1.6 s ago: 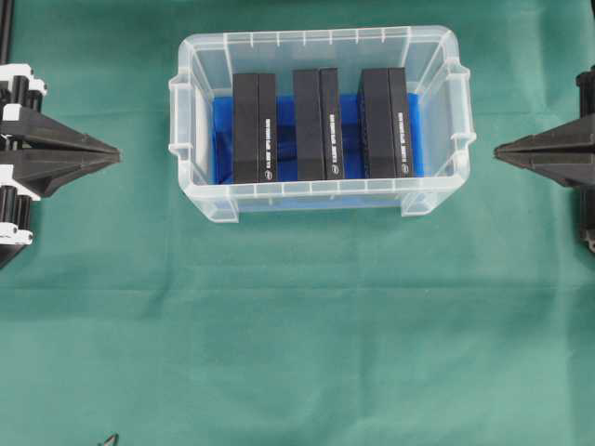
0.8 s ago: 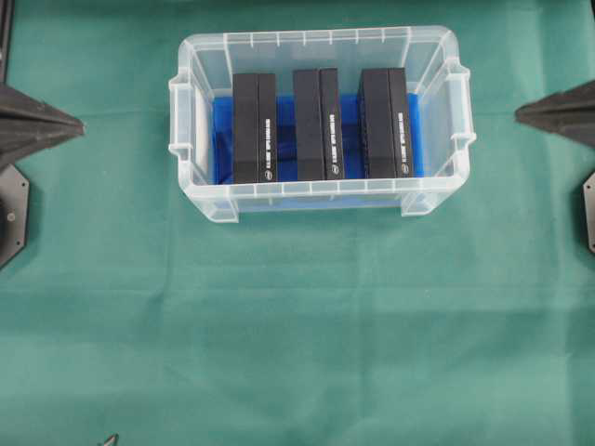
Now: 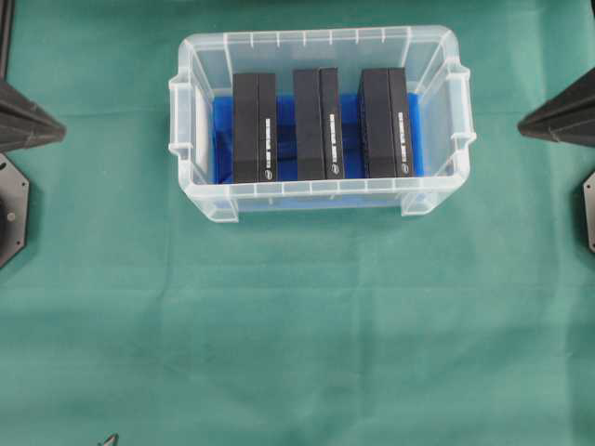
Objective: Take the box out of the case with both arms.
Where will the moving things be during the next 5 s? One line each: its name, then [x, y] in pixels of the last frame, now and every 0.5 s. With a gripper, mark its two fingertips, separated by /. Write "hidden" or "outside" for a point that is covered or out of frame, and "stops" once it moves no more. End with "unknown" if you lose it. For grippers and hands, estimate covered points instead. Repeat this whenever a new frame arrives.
robot's left gripper: [61, 130]/[60, 138] outside outside outside/[1, 166] outside outside outside/[38, 103] outside/[44, 102] outside/[73, 100] [73, 81]/[157, 86] [134, 81]/[216, 87]
robot's right gripper: [522, 137]/[522, 134] outside outside outside outside outside [568, 72]/outside [566, 71]/outside [552, 72]/outside [461, 64]/[538, 68] [385, 74]/[460, 73]

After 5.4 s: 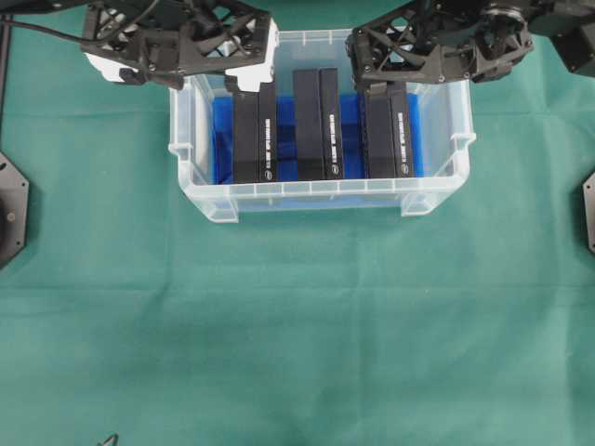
robot's left gripper: [170, 78]/[251, 84] [193, 86]/[273, 93] [203, 90]/[282, 98] [204, 92]/[283, 100] [207, 92]/[286, 100] [209, 92]/[288, 100] [209, 92]/[288, 101] [206, 94]/[283, 103] [208, 109]/[281, 117] [211, 124]/[280, 132] [215, 132]/[281, 139]
robot's right gripper: [372, 76]/[448, 73] [370, 79]/[446, 76] [366, 80]/[441, 76] [365, 80]/[439, 77] [362, 79]/[436, 76] [362, 80]/[436, 76] [361, 80]/[435, 77] [359, 83]/[433, 79] [357, 96]/[428, 91] [356, 112]/[423, 106] [361, 124]/[425, 116]

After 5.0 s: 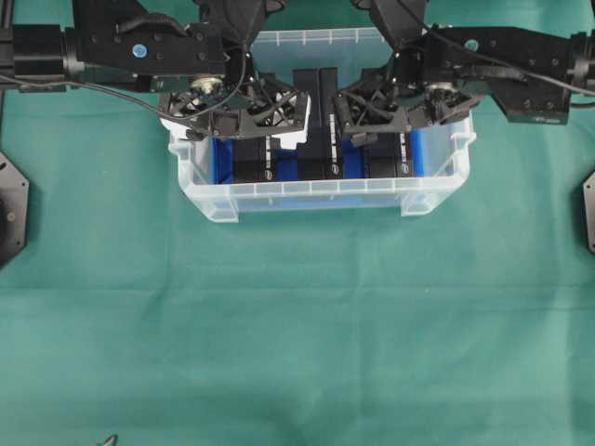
black box: [255, 130] [262, 129] [261, 129] [256, 129] [255, 129] [254, 128] [253, 124] [250, 116] [242, 102] [238, 94] [237, 94]
black box: [385, 125] [378, 125] [378, 125] [387, 125] [387, 125] [390, 123] [401, 118] [414, 103] [423, 82] [428, 73] [430, 74]
robot's left gripper: [215, 132]/[281, 139] [220, 134]/[285, 140] [220, 136]/[285, 142] [230, 140]/[277, 144] [230, 140]/[278, 145] [228, 139]/[275, 144] [225, 121]/[277, 125] [221, 98]/[277, 101] [210, 75]/[271, 77] [201, 59]/[266, 61] [201, 63]/[265, 65]
robot's right gripper: [361, 124]/[425, 116] [360, 131]/[422, 123] [360, 132]/[422, 124] [375, 131]/[420, 127] [374, 131]/[420, 127] [374, 130]/[420, 126] [380, 109]/[430, 106] [395, 79]/[449, 77] [401, 49]/[460, 50] [407, 36]/[469, 36] [408, 40]/[470, 39]

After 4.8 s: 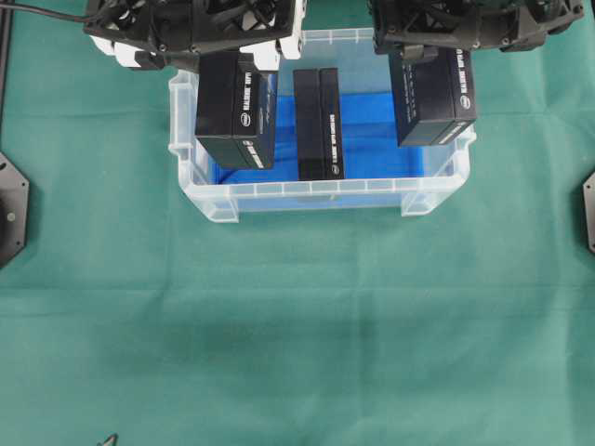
black box: [237, 93] [237, 97] [237, 99] [236, 100] [236, 100] [236, 100] [240, 135] [227, 207] [215, 279] [206, 283] [203, 280]
black box: [430, 72] [430, 77] [430, 78] [430, 80] [430, 80] [432, 82] [438, 121] [441, 182] [444, 243] [443, 254] [444, 258]
robot's left gripper: [200, 61]/[265, 63] [201, 65]/[266, 67] [201, 68]/[266, 71] [200, 70]/[265, 73] [200, 70]/[265, 73] [201, 70]/[265, 73] [203, 104]/[269, 108] [196, 206]/[264, 210] [173, 274]/[242, 281] [161, 281]/[231, 289] [161, 278]/[231, 286]
robot's right gripper: [408, 38]/[470, 38] [408, 43]/[469, 42] [408, 43]/[469, 43] [407, 45]/[469, 44] [407, 46]/[468, 45] [409, 48]/[471, 47] [412, 93]/[475, 90] [423, 184]/[488, 177] [420, 233]/[486, 225] [414, 251]/[482, 241] [418, 250]/[486, 241]

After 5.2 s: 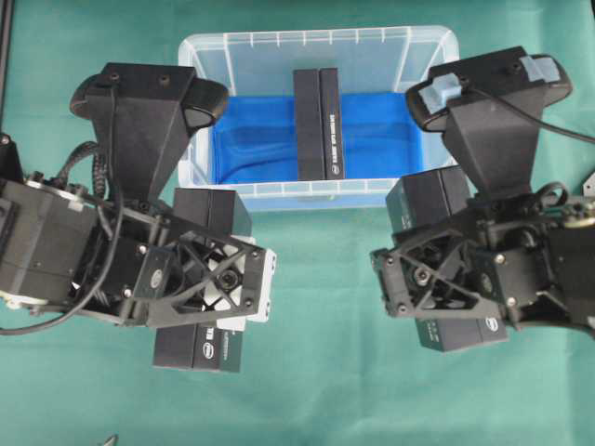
black box: [203, 280] [200, 279] [201, 282] [214, 290] [228, 299] [227, 302] [229, 308] [227, 318] stops
black box: [446, 258] [446, 260] [442, 267] [428, 281] [415, 294] stops
robot's left gripper: [161, 278]/[231, 285] [161, 277]/[230, 285] [161, 281]/[226, 288] [174, 288]/[231, 291] [197, 303]/[248, 306] [200, 311]/[249, 313] [202, 315]/[250, 317] [187, 322]/[255, 324] [186, 322]/[254, 324] [180, 319]/[248, 321] [174, 316]/[246, 318]
robot's right gripper: [419, 250]/[487, 241] [418, 251]/[486, 242] [404, 266]/[467, 257] [391, 283]/[446, 277] [396, 291]/[446, 289] [394, 292]/[443, 291] [396, 291]/[445, 290] [387, 292]/[453, 290] [387, 292]/[453, 290] [393, 289]/[459, 288] [394, 287]/[463, 284]

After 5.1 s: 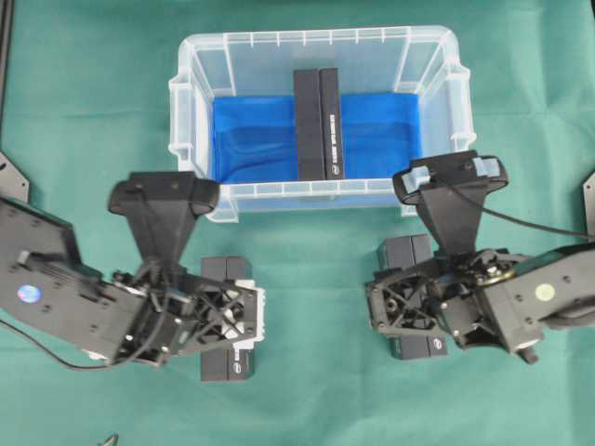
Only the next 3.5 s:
robot's left gripper: [166, 313]/[241, 314] [145, 301]/[228, 303] [137, 294]/[223, 296] [128, 295]/[214, 297] [49, 296]/[135, 297] [11, 301]/[96, 302] [20, 295]/[105, 295] [21, 239]/[104, 237]
robot's right gripper: [395, 286]/[467, 282] [410, 274]/[489, 265] [414, 272]/[495, 262] [422, 272]/[504, 262] [487, 264]/[567, 257] [523, 264]/outside [521, 262]/outside [528, 193]/outside

